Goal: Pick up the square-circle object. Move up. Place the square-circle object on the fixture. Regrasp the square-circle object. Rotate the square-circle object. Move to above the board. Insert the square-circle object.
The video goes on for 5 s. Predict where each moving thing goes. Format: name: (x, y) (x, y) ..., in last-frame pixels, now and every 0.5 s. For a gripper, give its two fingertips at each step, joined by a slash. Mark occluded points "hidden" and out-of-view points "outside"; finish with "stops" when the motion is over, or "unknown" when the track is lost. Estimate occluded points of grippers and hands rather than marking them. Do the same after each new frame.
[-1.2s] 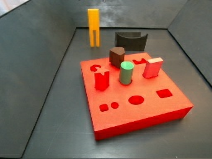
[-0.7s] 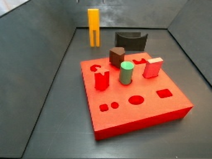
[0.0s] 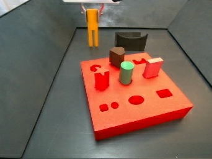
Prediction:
yellow two-legged square-circle peg: (93, 27) (96, 16) (98, 3) hidden hidden hidden (96, 0) (99, 3) (105, 16) (117, 38) (118, 54)
gripper: (100, 22)/(87, 22) (101, 10)/(91, 10) outside outside outside outside outside outside outside (131, 28)/(110, 30) (135, 48)/(113, 51)

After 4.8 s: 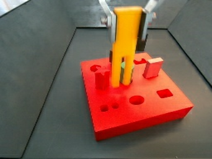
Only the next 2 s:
yellow two-legged square-circle peg: (125, 45) (108, 67) (112, 71) (115, 75) (112, 86)
gripper: (138, 40)/(116, 42) (123, 61)/(99, 65) (131, 71)/(110, 75) (126, 68)/(105, 72) (124, 78)/(102, 82)

